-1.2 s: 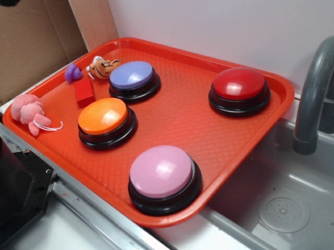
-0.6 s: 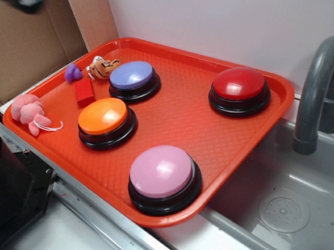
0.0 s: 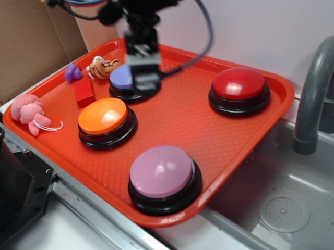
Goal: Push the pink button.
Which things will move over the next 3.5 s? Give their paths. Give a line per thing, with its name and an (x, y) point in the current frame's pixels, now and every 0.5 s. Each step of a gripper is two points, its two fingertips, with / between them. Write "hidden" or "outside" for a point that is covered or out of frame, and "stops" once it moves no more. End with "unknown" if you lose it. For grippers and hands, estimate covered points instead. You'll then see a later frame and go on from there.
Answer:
robot's right gripper: (151, 58)/(156, 89) (154, 121)/(149, 161) (156, 127)/(151, 169) (156, 141)/(152, 184) (168, 154)/(165, 198) (177, 156)/(175, 198) (159, 127)/(157, 167) (150, 112)/(149, 151)

